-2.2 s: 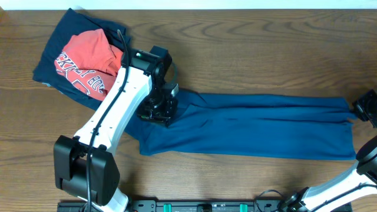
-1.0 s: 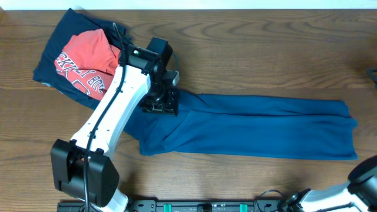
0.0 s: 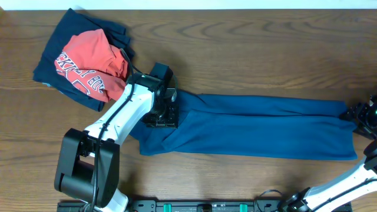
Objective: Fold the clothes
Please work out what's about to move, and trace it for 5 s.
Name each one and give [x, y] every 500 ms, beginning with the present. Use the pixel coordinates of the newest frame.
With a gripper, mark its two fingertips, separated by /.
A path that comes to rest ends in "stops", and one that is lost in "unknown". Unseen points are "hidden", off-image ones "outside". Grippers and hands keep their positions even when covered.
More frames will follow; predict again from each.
blue shirt: [237, 125] [237, 125] [245, 122] [249, 121] [245, 121] [241, 121] [237, 121] stops
robot's right gripper: [341, 119]/[355, 131] [337, 125]/[340, 127] [357, 116]/[357, 117] [357, 100]/[357, 100] [337, 100]/[337, 100] [301, 110]/[310, 113] [304, 101]/[320, 108] [313, 116]/[329, 128] [290, 86]/[297, 95] [305, 106]/[313, 120] [293, 100]/[295, 102]

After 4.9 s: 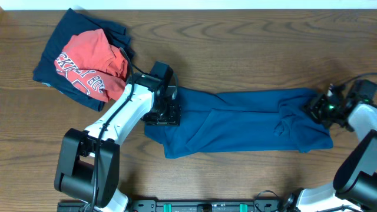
robot's left gripper: [162, 123]/[179, 125] [162, 123]/[179, 125] [162, 123]/[179, 124] [162, 123]/[179, 124] [162, 123]/[179, 124] [162, 123]/[179, 124] [162, 123]/[179, 124] [162, 123]/[179, 124] [164, 120]/[181, 121] [168, 119]/[184, 119] [168, 119]/[185, 119]
robot's right gripper: [300, 106]/[301, 107] [293, 89]/[298, 98] [292, 123]/[302, 135] [297, 130]/[313, 138] [294, 141]/[310, 150] [300, 143]/[300, 143] [287, 139]/[287, 139] [283, 123]/[294, 132] [306, 120]/[311, 124] [283, 119]/[293, 125] [286, 118]/[286, 118]

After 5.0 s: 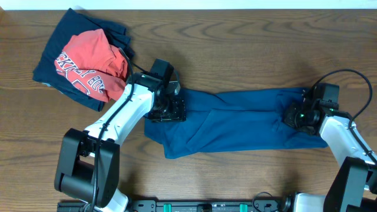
robot's left gripper: [168, 119]/[185, 119] [169, 118]/[185, 118] [169, 117]/[186, 117] [170, 117]/[186, 118] [167, 120]/[185, 120] [155, 102]/[177, 103] stops
robot's right gripper: [286, 118]/[286, 118] [280, 106]/[288, 111] [299, 129]/[300, 129] [307, 144]/[310, 146] [312, 105]/[327, 119] [323, 114]/[336, 128] [312, 117]/[320, 125] [317, 125]/[317, 125] [333, 114]/[333, 114] [290, 109]/[290, 109] [263, 112]/[263, 112]

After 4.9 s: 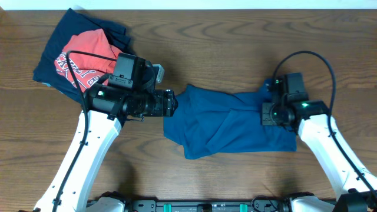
blue shirt: [229, 120] [227, 120] [227, 120] [227, 120] [227, 120] [227, 120] [227, 120] [227, 120] [225, 123] [224, 125] [222, 126]
robot's right gripper: [267, 114]/[267, 114] [255, 116]/[262, 115] [262, 105]/[269, 104] [256, 127]/[256, 127] [250, 113]/[251, 113] [238, 128]/[251, 127] [243, 136]/[244, 136] [249, 135]/[249, 135] [233, 142]/[241, 140] [256, 104]/[256, 104] [242, 108]/[242, 108]

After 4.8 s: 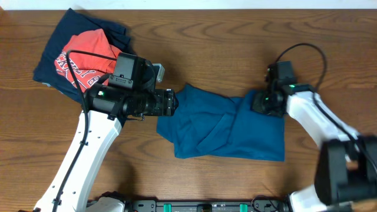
blue shirt: [223, 125] [220, 127] [217, 129] [213, 130] [218, 131] [218, 133] [199, 132] [196, 126] [203, 130] stops
robot's left gripper: [155, 102]/[177, 103] [151, 106]/[177, 107] [149, 119]/[175, 119] [151, 126]/[173, 124] [172, 128]/[191, 123] [183, 140]/[184, 139] [167, 111]/[168, 111] [183, 110]/[184, 110] [207, 113]/[210, 114] [226, 135]/[232, 137] [210, 120]/[221, 124]
robot's right gripper: [255, 108]/[255, 108] [243, 112]/[244, 112] [253, 119]/[253, 119] [250, 124]/[250, 124] [250, 124]/[250, 124] [250, 124]/[250, 124] [258, 122]/[258, 122] [239, 118]/[239, 118] [232, 124]/[232, 124] stops

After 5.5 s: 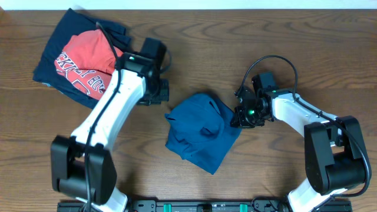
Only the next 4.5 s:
blue shirt: [203, 131] [204, 132] [206, 131] [208, 131] [211, 131] [214, 131] [215, 131] [216, 133] stops
robot's left gripper: [156, 101]/[157, 101] [211, 134]/[211, 135] [217, 132]/[218, 133] [185, 110]/[192, 112] [194, 129]/[200, 131] [195, 140]/[203, 143] [211, 118]/[214, 119] [227, 155]/[230, 157] [198, 133]/[205, 135] [180, 151]/[186, 153]
robot's right gripper: [231, 125]/[232, 125] [231, 125]/[232, 125] [239, 121]/[243, 122] [229, 117]/[238, 116] [243, 128]/[243, 128] [250, 127]/[258, 127] [247, 117]/[254, 117] [249, 116]/[254, 116] [242, 118]/[253, 117] [236, 135]/[237, 135]

